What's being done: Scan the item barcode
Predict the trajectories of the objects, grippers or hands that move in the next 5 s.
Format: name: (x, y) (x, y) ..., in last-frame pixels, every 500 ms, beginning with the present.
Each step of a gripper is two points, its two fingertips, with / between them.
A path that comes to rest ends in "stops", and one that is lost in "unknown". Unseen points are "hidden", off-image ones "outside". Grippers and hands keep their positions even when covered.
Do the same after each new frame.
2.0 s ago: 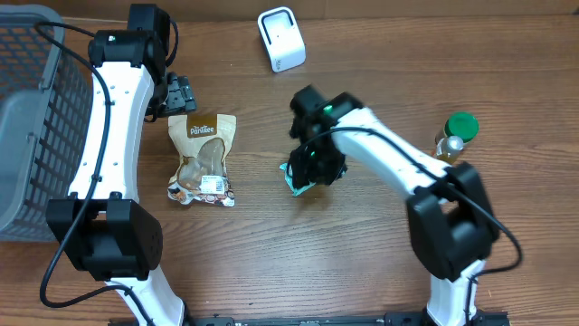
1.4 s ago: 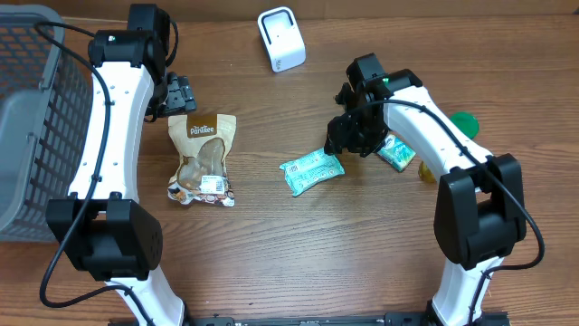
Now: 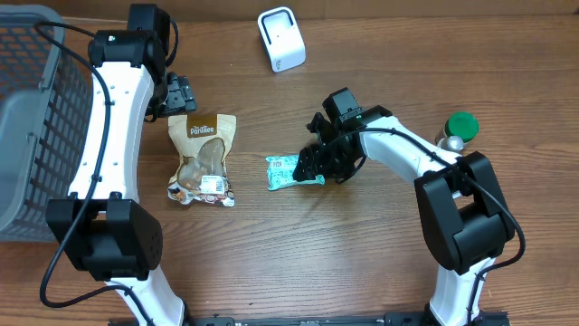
teal wipes packet: (295, 171) (295, 171) (295, 171) (295, 171) (295, 171) (295, 171) (295, 171) (291, 170) (289, 169) (290, 169) (294, 157)
robot's right gripper: (297, 177)/(319, 175) (299, 173)/(324, 174) (301, 171)/(328, 172) (300, 169)/(327, 170) (305, 174)/(323, 176) (304, 172)/(319, 175) (303, 171)/(316, 174) (306, 171)/(313, 173) (308, 170)/(311, 171) (309, 168)/(309, 168) (315, 156)/(315, 156)

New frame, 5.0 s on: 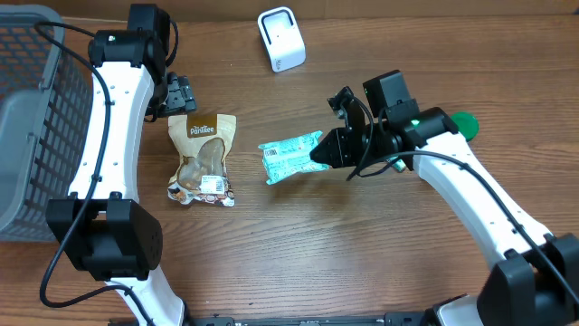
teal wipes packet: (294, 157) (294, 156) (294, 155) (294, 147) (318, 54) (304, 4) (298, 8) (293, 12) (289, 14) hidden hidden
robot's right gripper: (315, 156)/(315, 156) (317, 157)/(317, 157) (315, 154)/(315, 154) (316, 146)/(316, 146) (342, 58)/(342, 58) (323, 7)/(323, 7) outside (305, 2)/(305, 2) (292, 27)/(292, 27) (292, 45)/(292, 45) (304, 33)/(304, 33)

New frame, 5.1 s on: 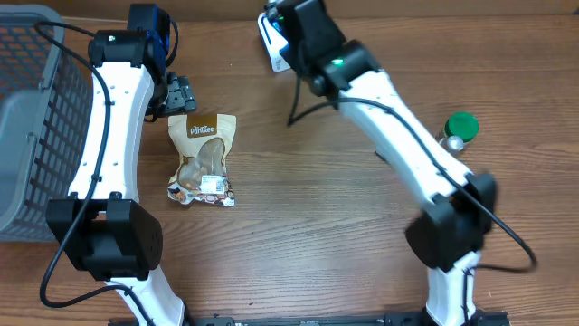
teal wipes packet: hidden hidden (331, 174) (344, 169) (344, 169) (354, 180) (365, 191) stops
robot's right gripper: (311, 37)/(311, 36) (336, 129)/(336, 129) (341, 160)/(341, 160) (344, 138)/(371, 127) (307, 134)/(347, 135) (311, 156)/(336, 158) (334, 173)/(366, 170) (257, 148)/(292, 144) (252, 152)/(286, 146) stops

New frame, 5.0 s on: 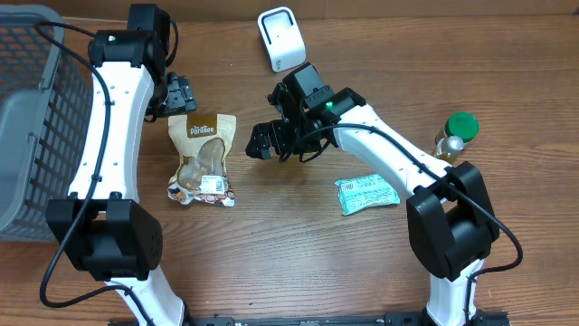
beige and brown snack pouch: (202, 159) (202, 159) (202, 159) (202, 159) (202, 159) (202, 159) (202, 159) (228, 161) (273, 167) stops
robot's left gripper: (132, 120)/(179, 109) (132, 120)/(179, 109) (132, 120)/(179, 109) (132, 120)/(179, 109) (132, 120)/(179, 109) (132, 115)/(179, 103) (170, 145)/(171, 145) (205, 170)/(206, 170) (258, 172)/(258, 172) (254, 167)/(254, 166) (253, 187)/(253, 187)
robot's right gripper: (252, 152)/(286, 146) (252, 152)/(286, 146) (252, 152)/(286, 146) (252, 152)/(286, 146) (252, 152)/(286, 146) (251, 150)/(285, 144) (269, 144)/(305, 140) (286, 147)/(323, 146) (310, 138)/(346, 142) (306, 128)/(342, 131) (294, 119)/(329, 117)

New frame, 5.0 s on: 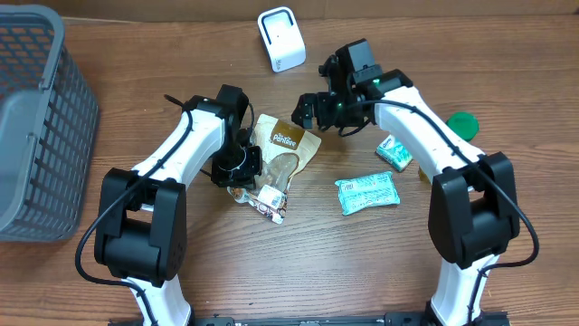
robot's left gripper: (253, 187)/(253, 187) (242, 186)/(243, 186) (253, 174)/(256, 174) (257, 215)/(258, 215) (232, 206)/(232, 206) (244, 178)/(249, 178) (245, 191)/(251, 191) (241, 192)/(245, 192) (239, 191)/(243, 191) (239, 192)/(245, 192) (206, 134)/(227, 129)
robot's right gripper: (294, 119)/(329, 117) (273, 143)/(306, 137) (283, 166)/(319, 164) (271, 119)/(305, 117) (274, 146)/(305, 143) (299, 142)/(332, 144) (292, 144)/(323, 146) (268, 166)/(297, 163) (265, 171)/(281, 170) (275, 167)/(283, 167) (279, 163)/(283, 163)

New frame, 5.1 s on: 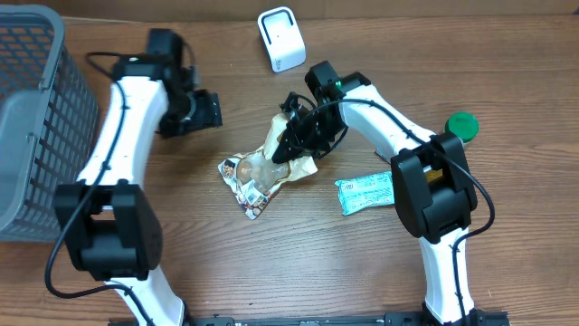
beige and brown snack pouch: (269, 167) (252, 53) (262, 0) hidden (262, 0) (270, 2) (287, 50) (293, 133) (290, 153) stops
robot's left gripper: (183, 131)/(219, 121) (159, 133)/(199, 118) stops
robot's right gripper: (278, 157)/(282, 158) (268, 53)/(273, 50) outside outside (287, 11)/(292, 7) (280, 28)/(284, 24) (287, 30)/(292, 27) (294, 122)/(331, 109) (303, 116)/(341, 101) stops

